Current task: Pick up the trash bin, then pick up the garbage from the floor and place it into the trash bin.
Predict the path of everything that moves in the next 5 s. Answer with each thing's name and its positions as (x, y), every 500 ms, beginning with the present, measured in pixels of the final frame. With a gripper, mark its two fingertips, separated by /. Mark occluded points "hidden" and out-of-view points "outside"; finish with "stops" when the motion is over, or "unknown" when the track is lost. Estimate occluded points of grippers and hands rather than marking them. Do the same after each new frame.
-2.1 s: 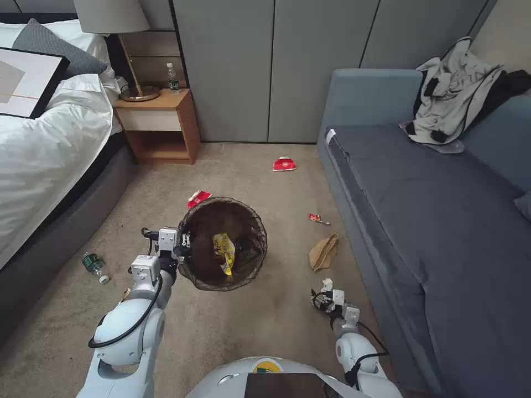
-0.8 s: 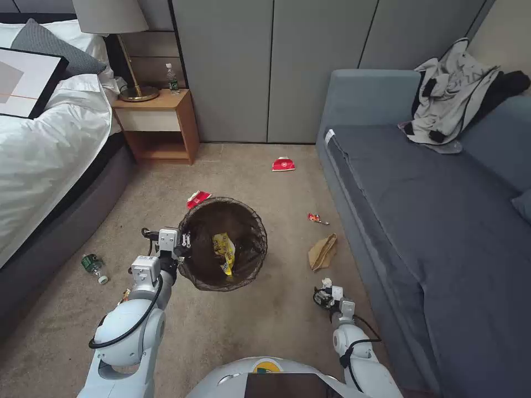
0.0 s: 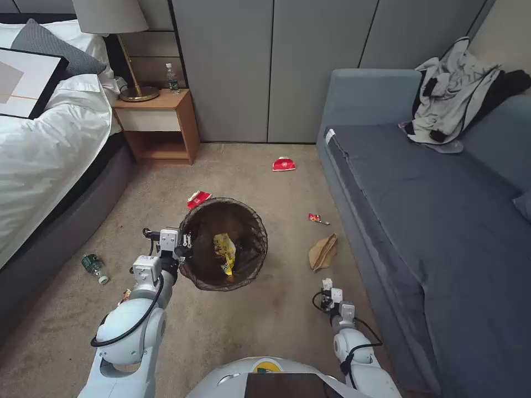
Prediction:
crumpled white tissue: (327, 285) (327, 274) (314, 226) (280, 207) (242, 215) (229, 238) (232, 247) stops
robot's right gripper: (326, 295)/(321, 294) (327, 280)/(326, 280) (321, 232)/(320, 232) (289, 208)/(289, 208) (229, 231)/(229, 231) (234, 222)/(220, 229) (246, 220)/(216, 234) (259, 208)/(228, 223) (281, 190)/(249, 206) (337, 188)/(300, 193) (360, 203)/(323, 205)

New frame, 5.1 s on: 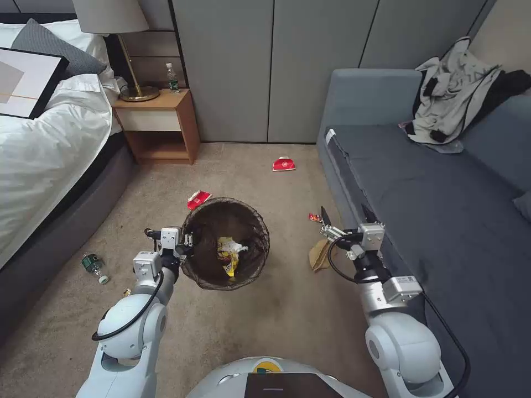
brown paper bag: (323, 253) (323, 253) (323, 254) (323, 257) (325, 263) (327, 274) (330, 284) (331, 289) stops
small red snack wrapper: (318, 219) (318, 219) (318, 219) (318, 222) (320, 226) (322, 235) (323, 242) (325, 246) stops
robot's right gripper: (361, 206)/(323, 208) (371, 215)/(332, 216) (376, 221)/(337, 221) (377, 221)/(338, 221) (376, 222)/(337, 222) (373, 222)/(334, 222) (371, 222)/(333, 222) (366, 226)/(330, 226) (339, 252)/(310, 250) (340, 281)/(314, 274) (343, 297)/(317, 287)

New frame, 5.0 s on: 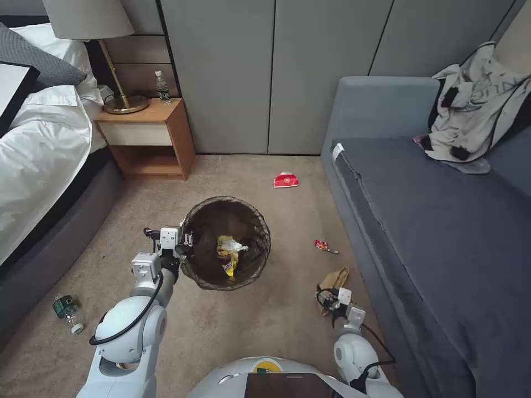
brown paper bag: (332, 291) (332, 291) (332, 290) (331, 290) (335, 265) (331, 219) (307, 202) (277, 193) (252, 191) (244, 215) (235, 238)
robot's right gripper: (343, 297)/(317, 287) (344, 301)/(319, 290) (338, 297)/(323, 291) (331, 293)/(330, 293) (336, 273)/(336, 273) (333, 226)/(333, 226) (306, 192)/(306, 192) (277, 192)/(277, 192) (259, 197)/(259, 197) (243, 219)/(243, 219) (242, 222)/(235, 229)

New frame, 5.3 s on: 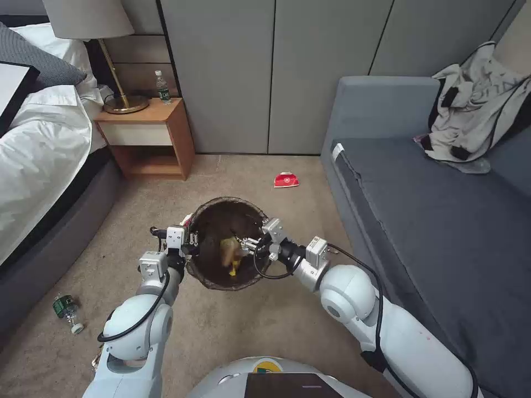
small red snack wrapper: (325, 247) hidden (325, 247) (326, 250) (328, 256) (329, 262) (331, 270) (333, 277) (334, 282) stops
robot's right gripper: (248, 218)/(232, 232) (279, 193)/(250, 211) (318, 188)/(285, 194) (354, 217)/(318, 220) (360, 228)/(323, 230) (362, 226)/(326, 229) (359, 230)/(323, 232) (348, 236)/(317, 239) (342, 259)/(315, 261) (342, 276)/(316, 275) (342, 282)/(317, 281)

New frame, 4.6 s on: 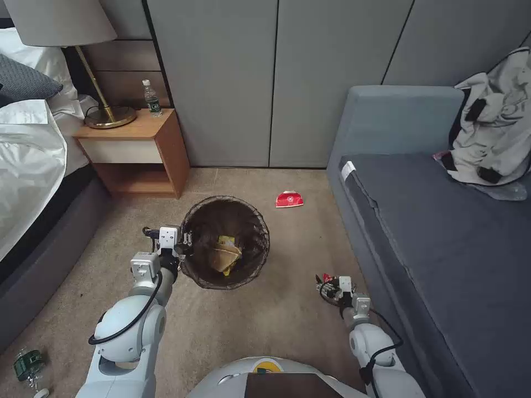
small red snack wrapper: (334, 282) (334, 282) (334, 282) (334, 282) (333, 282) (331, 281) (330, 281) (332, 279) (331, 252) (309, 219) (277, 203)
robot's right gripper: (341, 278)/(316, 277) (342, 283)/(317, 281) (341, 281)/(317, 279) (341, 275)/(317, 273) (340, 280)/(316, 278) (338, 281)/(317, 279) (329, 281)/(321, 280) (327, 281)/(327, 281) (331, 248)/(331, 248) (304, 215)/(304, 215) (269, 205)/(268, 205)

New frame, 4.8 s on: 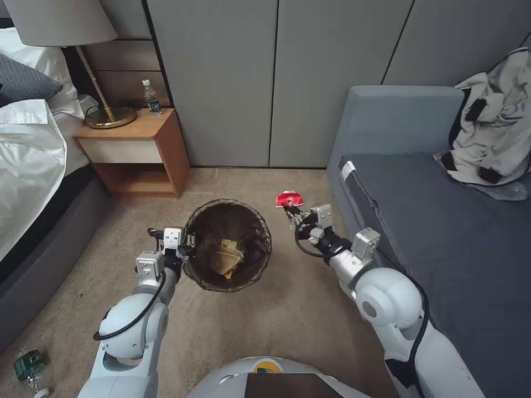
small red snack wrapper: (290, 202) (259, 205) (236, 220) (226, 239) (223, 266) (205, 259) stops
robot's right gripper: (280, 205)/(280, 205) (251, 208)/(251, 208) (229, 225)/(229, 225) (226, 233)/(218, 239) (236, 225)/(211, 246) (250, 209)/(221, 231) (314, 192)/(280, 202) (360, 221)/(323, 223) (371, 231)/(333, 232) stops

